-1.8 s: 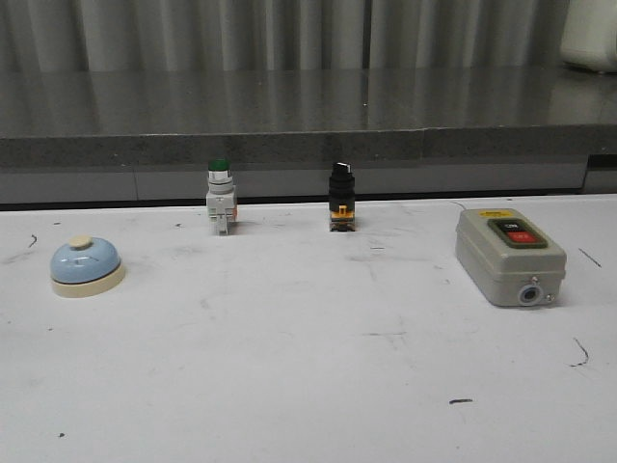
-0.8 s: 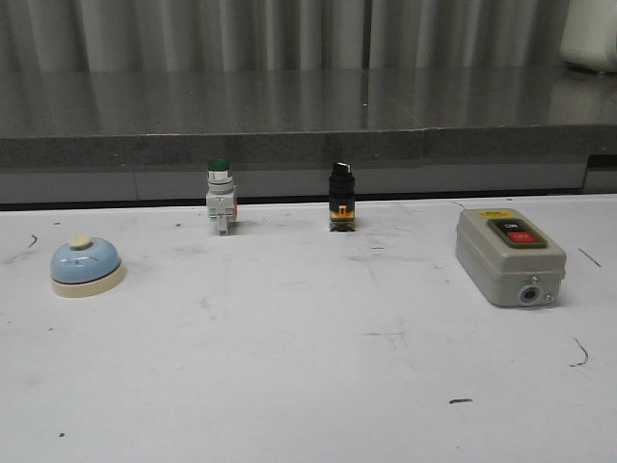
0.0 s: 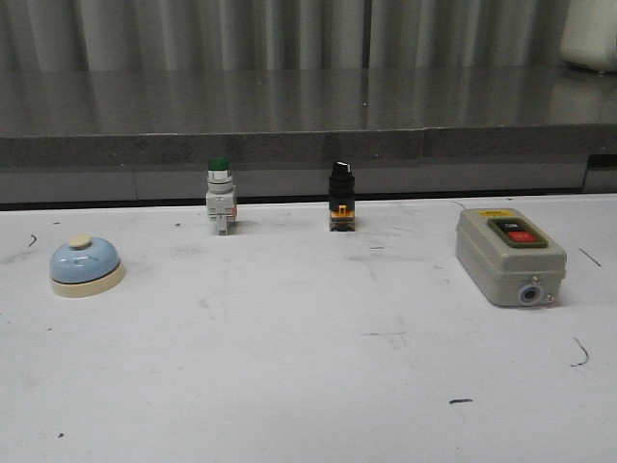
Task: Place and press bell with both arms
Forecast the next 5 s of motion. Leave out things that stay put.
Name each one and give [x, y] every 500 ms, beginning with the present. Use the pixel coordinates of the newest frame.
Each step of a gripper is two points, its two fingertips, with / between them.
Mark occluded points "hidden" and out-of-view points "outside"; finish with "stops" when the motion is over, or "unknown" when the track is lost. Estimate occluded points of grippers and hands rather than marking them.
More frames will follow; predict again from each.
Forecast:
blue bell with cream base: [87, 267] [87, 267] [87, 267] [87, 267] [87, 267] [87, 267] [91, 267] [176, 236] [262, 251] [306, 297] [306, 297]
robot's left gripper: outside outside outside outside [32, 197]/[92, 208] [63, 250]/[123, 262] [80, 273]/[127, 280] [144, 231]/[189, 240] [282, 263]/[327, 283] [294, 298]/[342, 323] [278, 159]/[337, 175]

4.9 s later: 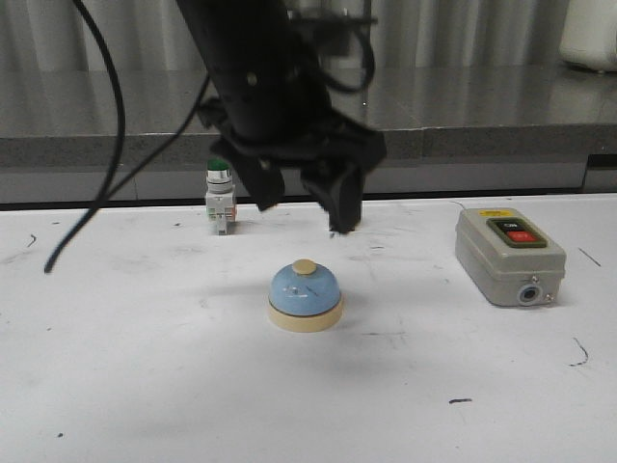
robot's left gripper: [288, 222]/[344, 244] [147, 71]/[211, 79] outside outside stops
robot's right gripper: outside outside outside outside outside outside outside [312, 150]/[312, 150] [293, 253]/[293, 253] outside outside

